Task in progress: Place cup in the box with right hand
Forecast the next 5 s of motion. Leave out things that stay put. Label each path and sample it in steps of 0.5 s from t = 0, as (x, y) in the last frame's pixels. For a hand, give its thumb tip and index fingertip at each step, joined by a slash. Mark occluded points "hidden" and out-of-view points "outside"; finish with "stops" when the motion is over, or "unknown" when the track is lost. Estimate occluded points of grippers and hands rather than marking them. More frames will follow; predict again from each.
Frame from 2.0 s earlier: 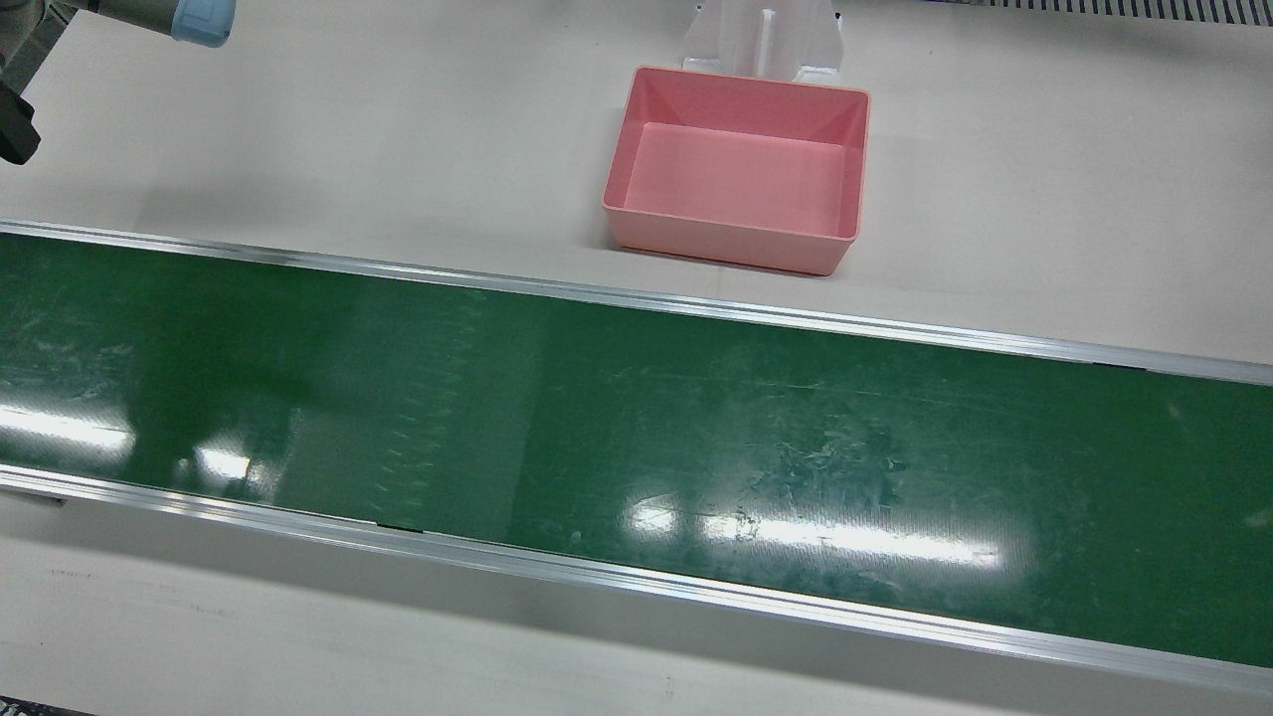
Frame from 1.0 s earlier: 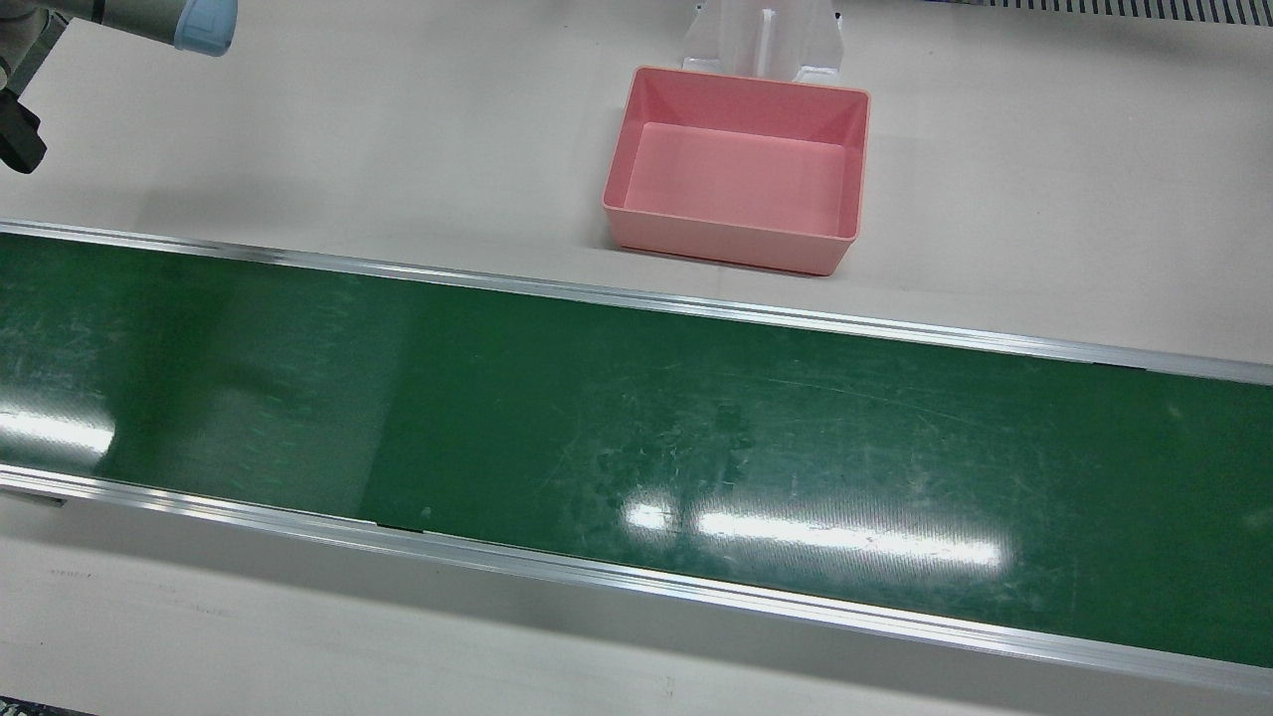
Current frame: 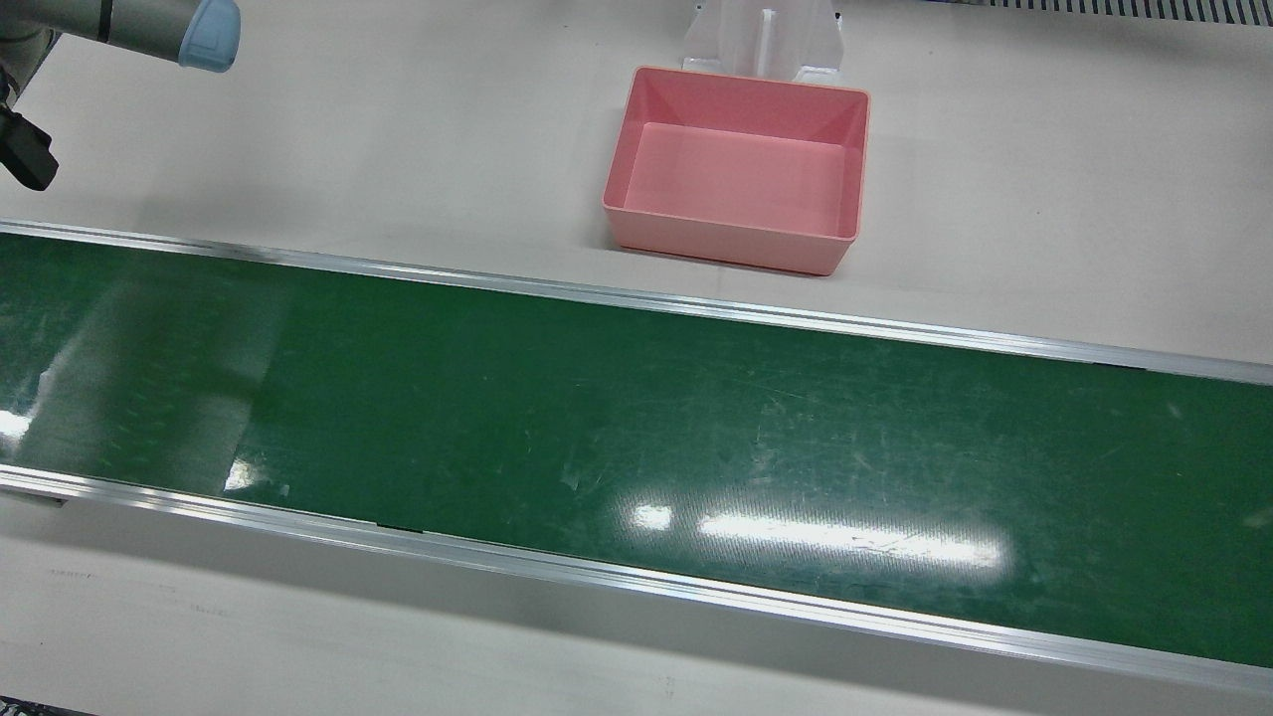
light blue plastic cup: hidden hidden hidden hidden (1134, 489) (1069, 479) (983, 466) (897, 453) (813, 441) (731, 429) (650, 417)
five-fingered robot hand: outside (30, 312)/(0, 447) (68, 304)/(25, 450) (146, 288)/(75, 454) (223, 272)/(125, 458) (242, 271)/(137, 460) stops

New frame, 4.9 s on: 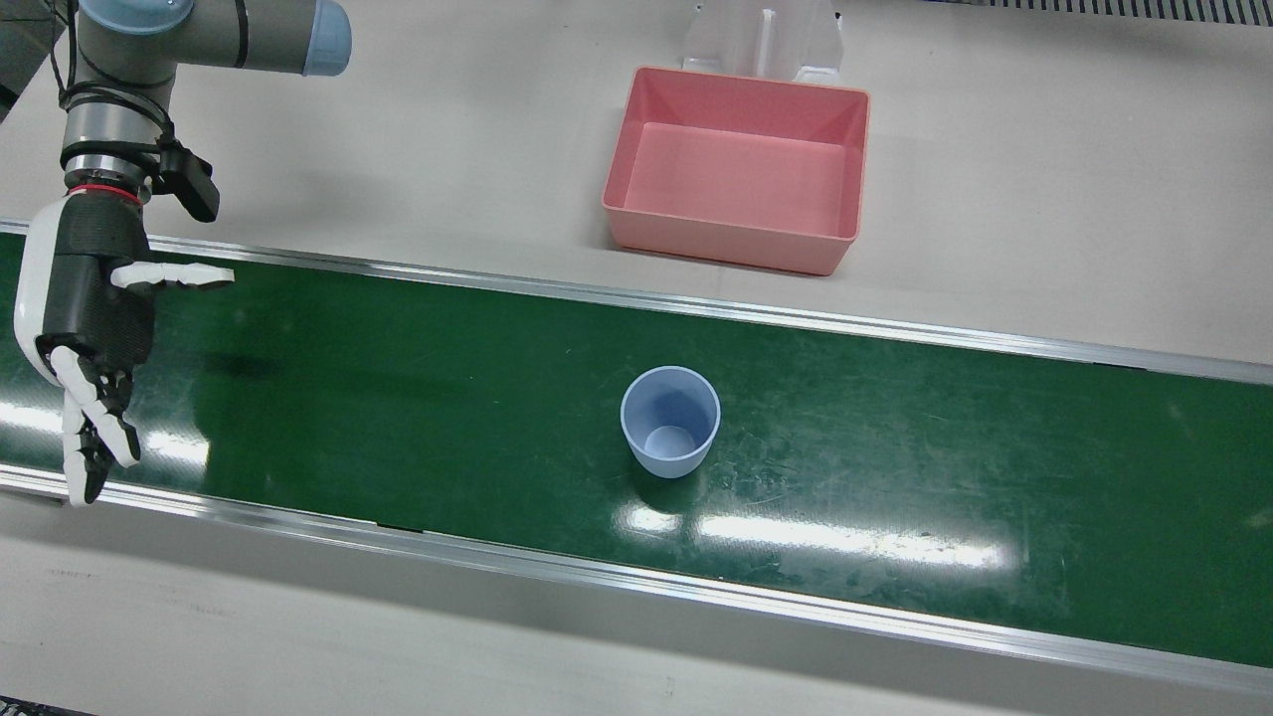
light blue plastic cup: (670, 420) (591, 409) (513, 399) (439, 390) (365, 381) (311, 369) (277, 356) (244, 343) (306, 295) (464, 214) (623, 132)
five-fingered robot hand: (231, 274)/(131, 461) (256, 277)/(169, 459) (277, 280)/(200, 458) (285, 287)/(211, 458) (294, 293)/(223, 459) (298, 302)/(238, 448) (296, 312)/(256, 426) (295, 323)/(274, 403) (367, 282)/(364, 349) (512, 191)/(528, 263) (657, 99)/(692, 176)

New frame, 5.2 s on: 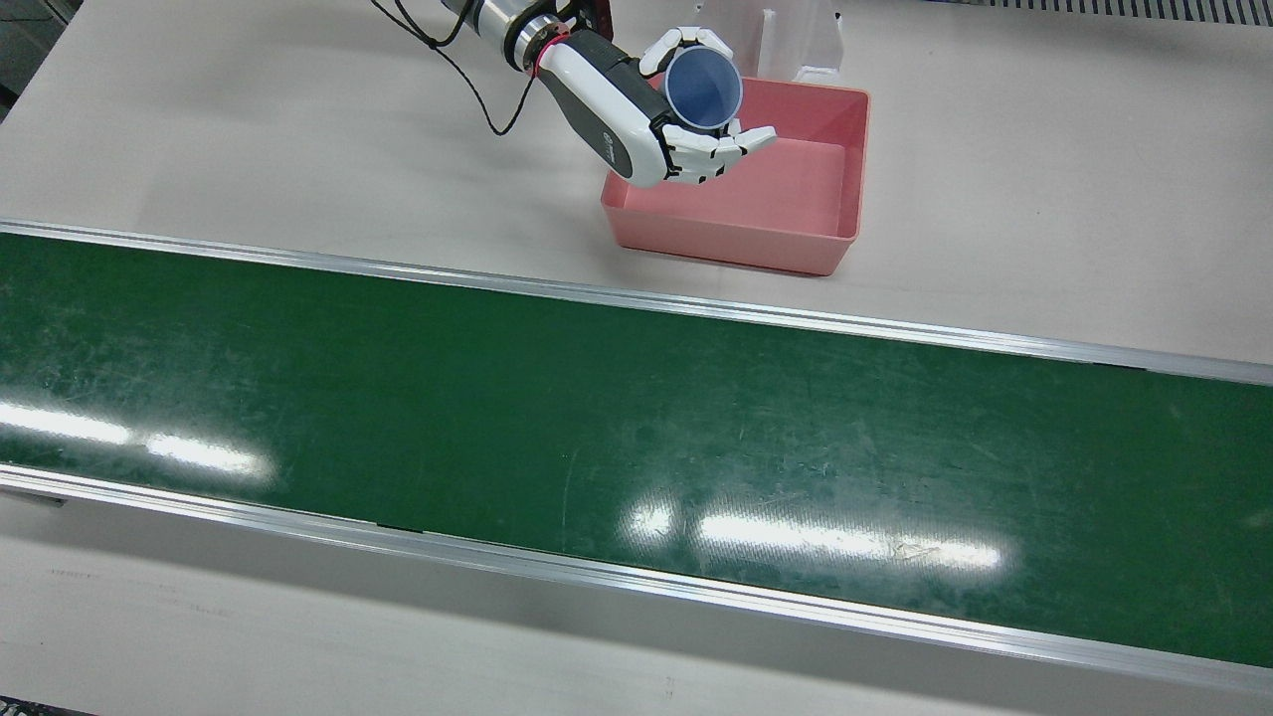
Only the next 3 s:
light blue plastic cup: (702, 92) (721, 84) (749, 110) (780, 148) (804, 175) (808, 168) (811, 161)
five-fingered robot hand: (730, 54)/(774, 133) (747, 46)/(794, 138) (739, 31)/(801, 138) (723, 13)/(802, 136) (657, 15)/(731, 161) (444, 76)/(440, 262) (230, 136)/(148, 363)

